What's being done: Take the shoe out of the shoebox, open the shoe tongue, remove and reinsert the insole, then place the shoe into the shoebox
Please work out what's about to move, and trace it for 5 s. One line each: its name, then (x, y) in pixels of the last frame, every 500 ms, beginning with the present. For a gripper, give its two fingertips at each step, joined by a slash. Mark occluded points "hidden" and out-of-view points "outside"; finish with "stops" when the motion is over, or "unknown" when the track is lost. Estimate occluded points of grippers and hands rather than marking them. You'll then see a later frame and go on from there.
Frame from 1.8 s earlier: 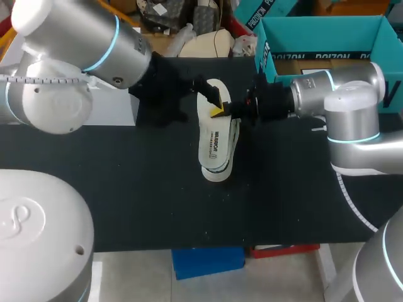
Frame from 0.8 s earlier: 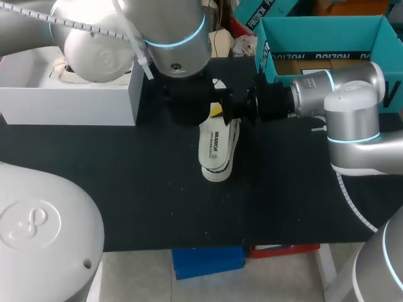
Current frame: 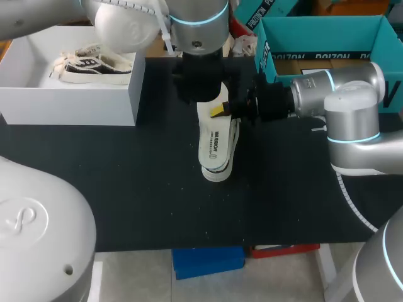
robot's left gripper: (229, 103)/(193, 102) (227, 76)/(193, 76) (232, 76)/(198, 77) (234, 105)/(198, 105) (229, 130)/(192, 130) (218, 112)/(182, 118) (201, 109)/(172, 123) (193, 108)/(175, 127) (186, 120)/(178, 140) (191, 124)/(192, 143) (204, 126)/(206, 140)

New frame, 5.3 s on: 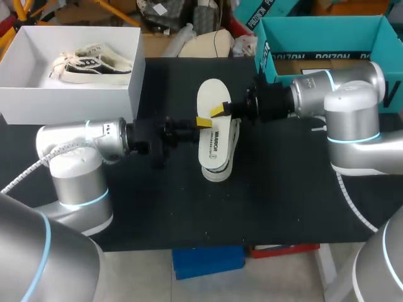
white insole: (214, 123) (215, 124) (217, 128) (209, 149) (202, 159) (200, 167) (201, 171) (204, 170) (210, 161) (214, 154) (214, 153)
robot's left gripper: (212, 125)/(212, 133) (216, 127)/(216, 128) (218, 131)/(218, 132) (209, 153)/(209, 154) (203, 162)/(202, 163) (201, 173)/(199, 174) (200, 177)/(198, 178) (205, 173)/(203, 174) (212, 163)/(210, 164) (217, 154)/(215, 155) (225, 149)/(205, 162)
robot's right gripper: (209, 115)/(209, 116) (209, 115)/(209, 116) (211, 112)/(215, 120) (231, 117)/(242, 134) (239, 121)/(253, 137) (242, 127)/(261, 138) (246, 131)/(268, 140) stops

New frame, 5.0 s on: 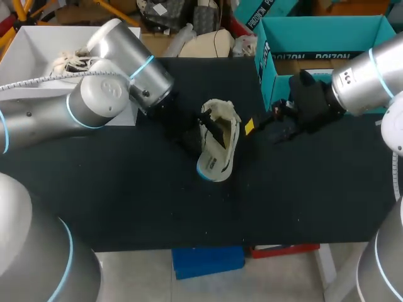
white insole: (214, 153) (214, 153) (217, 147) (220, 141) stops
robot's left gripper: (225, 149)/(206, 161) (209, 169)/(200, 174) (206, 165)/(204, 166) (213, 154)/(211, 156) (213, 158)/(212, 159) (213, 162)/(211, 163) (223, 153)/(210, 159) (212, 142)/(200, 147) (207, 156)/(207, 156) (213, 162)/(213, 162) (224, 146)/(224, 146)

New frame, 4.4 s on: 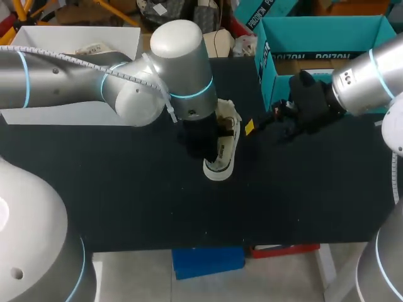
robot's left gripper: (213, 161)/(213, 161) (223, 156)/(223, 156) (211, 100)/(211, 100) (213, 87)/(213, 87) (227, 102)/(227, 102) (222, 114)/(222, 114) (224, 125)/(224, 125) (229, 125)/(229, 125) (229, 119)/(229, 119) (214, 120)/(214, 120) (220, 129)/(220, 129)

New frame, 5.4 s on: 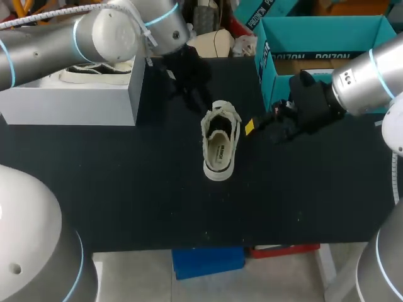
robot's left gripper: (209, 111)/(204, 116) (173, 99)/(158, 121) (149, 109)/(138, 135) (147, 109)/(138, 137) stops
robot's right gripper: (247, 132)/(268, 141) (247, 132)/(268, 141) (247, 132)/(268, 141) (247, 132)/(268, 141) (247, 132)/(268, 140) (228, 122)/(257, 127) (219, 115)/(251, 116) (219, 122)/(249, 120) (230, 131)/(252, 130) (225, 142)/(241, 141) (231, 144)/(235, 144)

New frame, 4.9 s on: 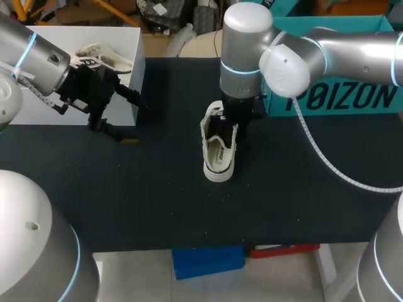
white insole: (220, 142) (222, 130) (237, 82) (257, 74) (272, 67) hidden hidden hidden hidden hidden hidden
black and white sneaker: (219, 141) (222, 128) (237, 78) (255, 69) (279, 56) (323, 36) (333, 44) (328, 60) (324, 75) (324, 79) (324, 79)
robot's right gripper: (231, 144)/(235, 144) (235, 126)/(236, 126) (248, 71)/(249, 70) (245, 60)/(245, 59) (280, 45)/(280, 44) (327, 22)/(327, 22) (333, 38)/(333, 37) (326, 59)/(326, 58) (320, 76)/(320, 75) (322, 79)/(322, 74) (327, 62)/(328, 55)

